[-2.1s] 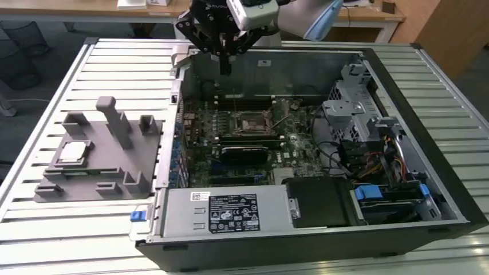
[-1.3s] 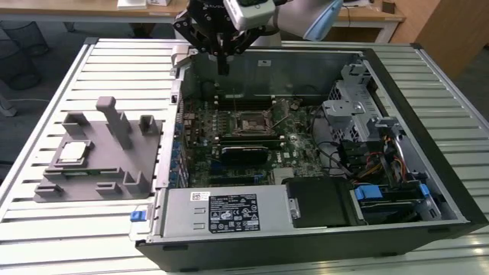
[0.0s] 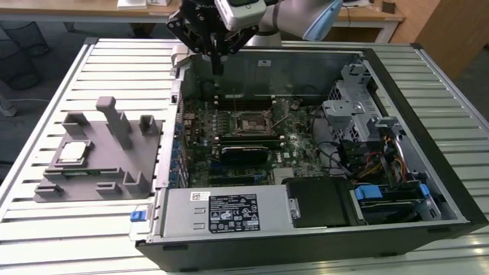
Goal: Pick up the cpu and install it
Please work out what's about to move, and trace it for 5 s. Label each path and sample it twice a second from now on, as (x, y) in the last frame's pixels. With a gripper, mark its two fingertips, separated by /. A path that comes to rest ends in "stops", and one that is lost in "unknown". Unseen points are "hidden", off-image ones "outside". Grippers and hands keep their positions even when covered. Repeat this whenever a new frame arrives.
gripper: (218, 78)/(217, 78) (216, 78)/(215, 78) (214, 78)/(213, 78) (212, 78)/(212, 78) (210, 78)/(210, 78) (208, 78)/(208, 78) (206, 78)/(206, 78) (204, 78)/(204, 78) (202, 78)/(202, 78) (200, 79)/(200, 79) (198, 79)/(197, 79)

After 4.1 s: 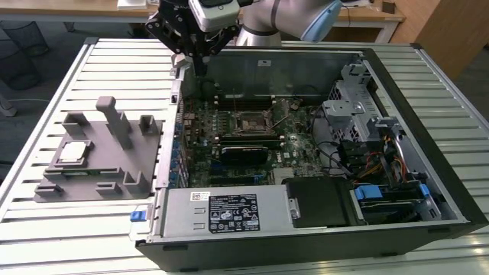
gripper: (202, 79)/(201, 78) (199, 79)/(199, 79) (197, 79)/(197, 79) (194, 79)/(194, 79) (191, 79)/(191, 79) (188, 79)/(188, 79) (186, 79)/(185, 79) (183, 79)/(183, 79) (180, 80)/(180, 80) (177, 80)/(177, 80) (174, 80)/(174, 80)

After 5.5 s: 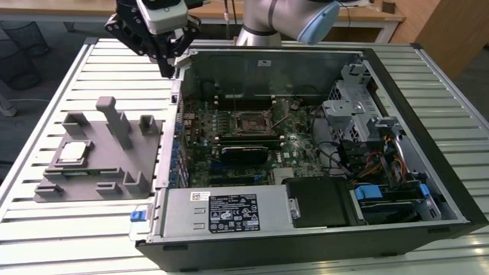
gripper: (169, 80)/(169, 80) (166, 80)/(165, 80) (162, 81)/(162, 81) (158, 81)/(158, 81) (155, 81)/(154, 81) (151, 82)/(151, 82) (148, 82)/(148, 82) (145, 82)/(144, 82) (141, 82)/(141, 82) (136, 83)/(135, 83) (131, 83)/(131, 83)

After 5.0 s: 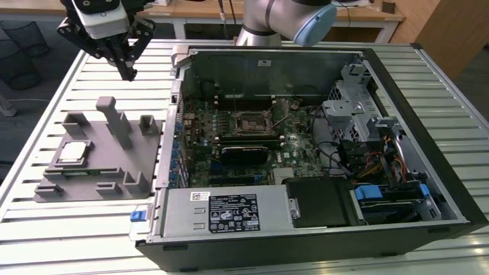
gripper: (131, 83)/(131, 83) (126, 83)/(126, 83) (122, 84)/(122, 84) (118, 84)/(118, 84) (114, 84)/(114, 84) (110, 85)/(110, 85) (106, 85)/(105, 85) (101, 85)/(101, 85) (97, 86)/(97, 86) (93, 86)/(92, 86) (88, 86)/(88, 86)

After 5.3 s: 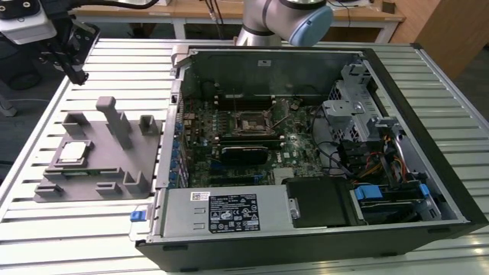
gripper: (84, 87)/(84, 87) (78, 87)/(78, 87) (72, 87)/(71, 87) (66, 88)/(65, 88) (60, 88)/(60, 88) (54, 89)/(54, 89) (49, 89)/(48, 89) (43, 90)/(42, 89) (36, 90)/(36, 90) (31, 90)/(30, 90) (29, 91)/(28, 91)

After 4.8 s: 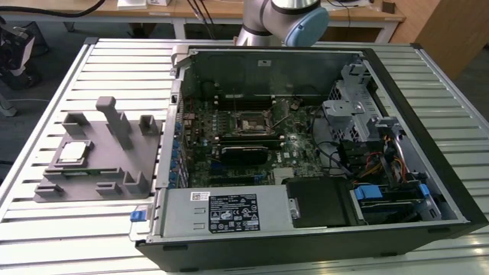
gripper: (29, 91)/(28, 91) (29, 92)/(28, 92) (30, 95)/(30, 95) (33, 98)/(32, 98) (37, 100)/(32, 100) (43, 103)/(26, 102) (49, 105)/(20, 103) (53, 108)/(21, 106) (56, 111)/(24, 109) (57, 113)/(25, 111) (58, 115)/(27, 113)

